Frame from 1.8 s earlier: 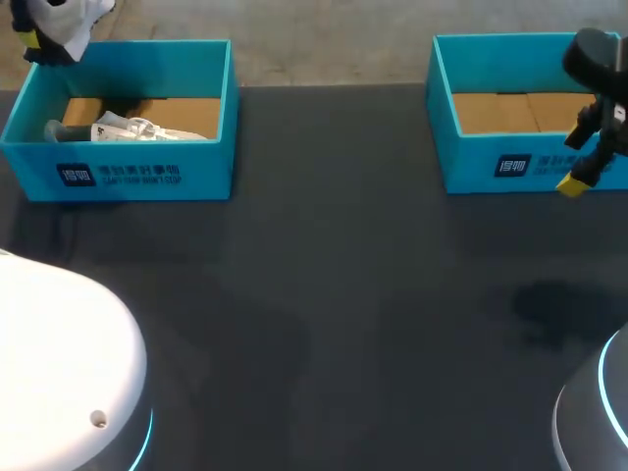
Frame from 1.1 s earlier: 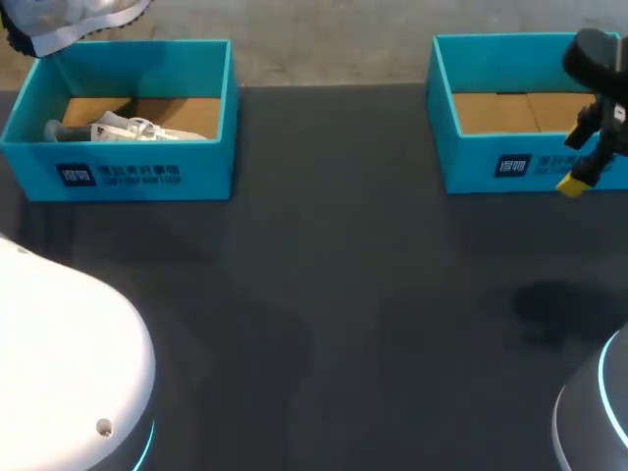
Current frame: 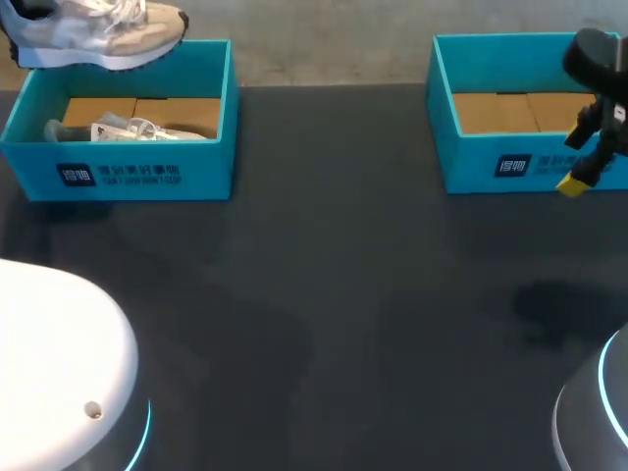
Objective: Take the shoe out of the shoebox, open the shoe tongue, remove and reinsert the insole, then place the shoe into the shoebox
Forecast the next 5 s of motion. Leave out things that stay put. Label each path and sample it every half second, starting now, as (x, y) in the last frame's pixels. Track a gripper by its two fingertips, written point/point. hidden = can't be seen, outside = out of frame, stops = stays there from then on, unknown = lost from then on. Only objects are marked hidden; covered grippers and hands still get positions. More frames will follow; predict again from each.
white and beige sneaker: (94, 27) (98, 47) (101, 65) (105, 80) (110, 86) (108, 73) (112, 64) (119, 60) (126, 68) (132, 81) (139, 94)
robot's left gripper: (11, 26)/(1, 25) (17, 46)/(7, 45) (24, 69)/(15, 67) (32, 82)/(23, 80) (35, 85)/(27, 83) (33, 72)/(24, 70) (38, 63)/(29, 61) (48, 59)/(39, 58) (56, 66)/(48, 64) (62, 77)/(54, 76) (70, 91)/(62, 90)

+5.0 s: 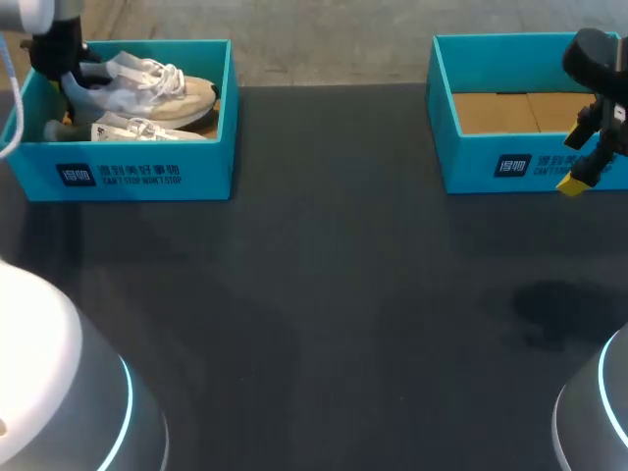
robot's left gripper: (70, 91)/(62, 90) (72, 95)/(64, 93) (79, 96)/(71, 95) (80, 97)/(73, 95) (92, 95)/(63, 90) (102, 78)/(60, 75) (95, 65)/(51, 63) (73, 56)/(26, 56) (72, 59)/(24, 58) (71, 79)/(24, 76) (69, 104)/(23, 101)

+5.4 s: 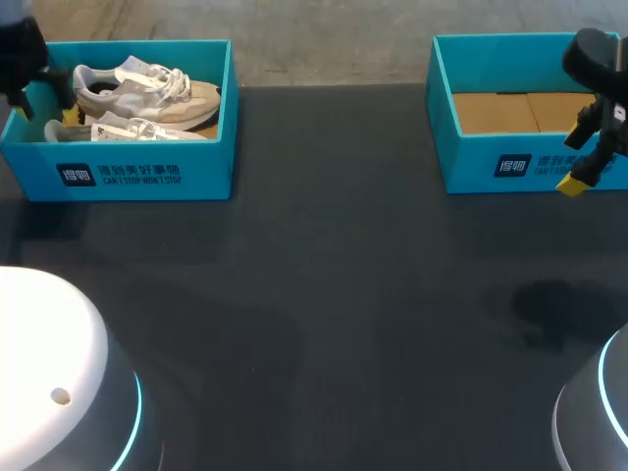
white sneaker with black N logo: (126, 145) (126, 145) (126, 145) (126, 145) (124, 145) (121, 138) (115, 118) (106, 91) (101, 73) (119, 79) (151, 97)
robot's left gripper: (67, 120)/(32, 118) (59, 135)/(37, 133) (62, 142)/(38, 140) (65, 151)/(43, 149) (56, 156)/(47, 155) (53, 150)/(44, 148) (44, 121)/(36, 119) (31, 90)/(24, 89) (22, 68)/(15, 67) (25, 73)/(17, 72) (54, 86)/(46, 85)

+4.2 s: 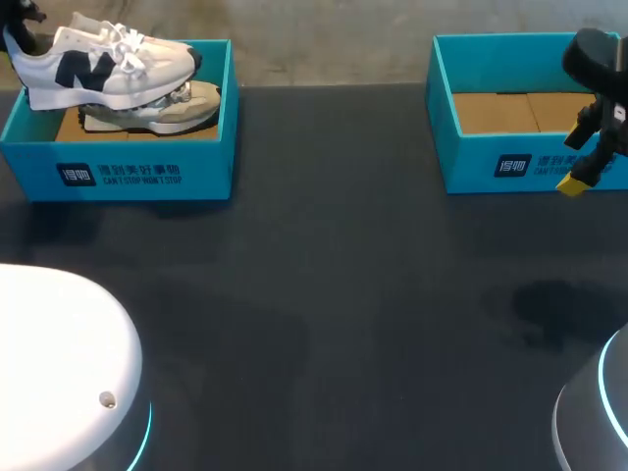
white sneaker with black N logo: (100, 69) (132, 86) (163, 104) (194, 125) (223, 161) (251, 196) (275, 230) (284, 256) (293, 282) (298, 294) (299, 295)
robot's left gripper: (24, 67)/(16, 65) (32, 77)/(24, 76) (69, 98)/(60, 97) (106, 138)/(97, 137) (137, 182)/(127, 181) (159, 215)/(149, 215) (182, 238)/(173, 237) (199, 269)/(191, 268) (208, 294)/(200, 293) (220, 297)/(195, 294) (238, 281)/(186, 277)

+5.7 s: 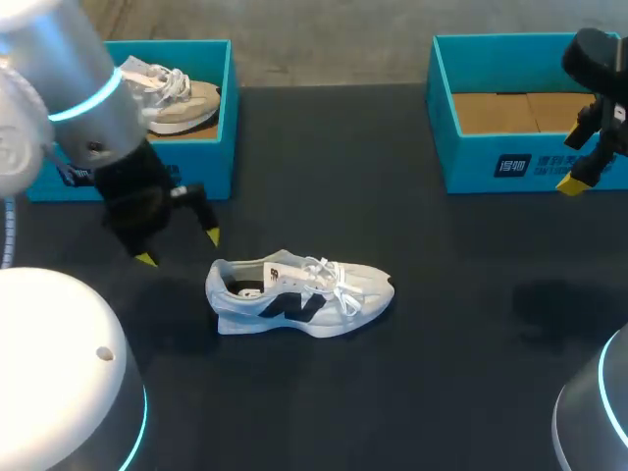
robot's left gripper: (210, 240)/(158, 260) (181, 230)/(135, 263) (176, 230)/(132, 263) (171, 224)/(131, 268) (142, 229)/(115, 277) (143, 251)/(126, 297) (142, 272)/(133, 316) (142, 281)/(136, 326) (142, 280)/(136, 324) (142, 280)/(136, 324) (161, 275)/(157, 319)

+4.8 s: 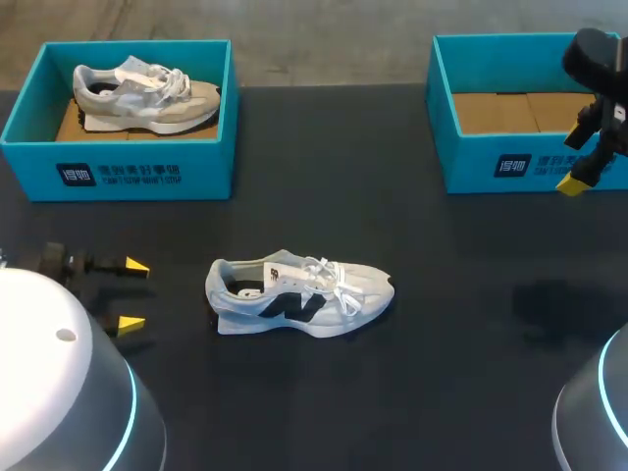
robot's left gripper: (147, 275)/(144, 319) (184, 275)/(181, 318) (212, 270)/(209, 312) (231, 273)/(228, 313) (232, 286)/(231, 328) (235, 281)/(234, 323) (236, 283)/(234, 315) stops
robot's right gripper: (565, 192)/(570, 151) (565, 192)/(570, 151) (565, 192)/(570, 151) (565, 192)/(570, 151) (565, 192)/(570, 151) (565, 192)/(570, 151) (565, 192)/(570, 151) (565, 192)/(570, 151) (565, 192)/(570, 151) (565, 192)/(570, 151) (515, 195)/(539, 156)

